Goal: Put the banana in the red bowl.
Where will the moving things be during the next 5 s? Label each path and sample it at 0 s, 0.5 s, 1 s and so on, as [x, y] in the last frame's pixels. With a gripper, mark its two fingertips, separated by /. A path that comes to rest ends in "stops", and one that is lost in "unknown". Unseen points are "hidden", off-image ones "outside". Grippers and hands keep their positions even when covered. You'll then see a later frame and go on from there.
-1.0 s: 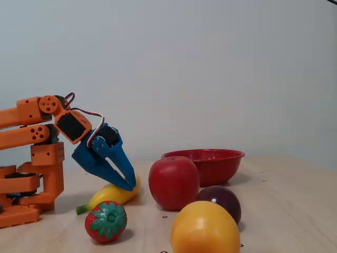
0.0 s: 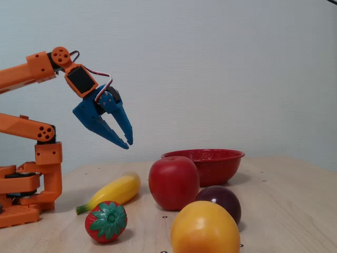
yellow banana: [113, 193] [113, 193] [113, 193] [114, 192] [115, 192] [154, 106] [174, 125] [193, 145] [201, 152] stops
blue robot gripper: [127, 149]/[131, 144] [115, 166]/[146, 154] [115, 184]/[157, 171] [117, 188]/[153, 182] [119, 189]/[145, 192] [152, 102]/[176, 97] [167, 118]/[186, 112] [182, 134]/[196, 128] [190, 110]/[194, 106] [172, 111]/[175, 107] [148, 148]/[152, 143]

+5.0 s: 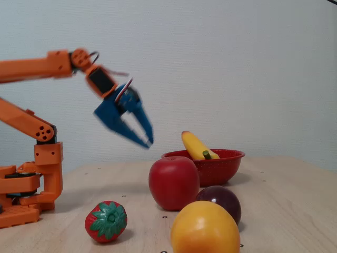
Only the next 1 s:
blue robot gripper: [148, 148]/[152, 143] [138, 176]/[141, 172] [138, 187]/[141, 182]

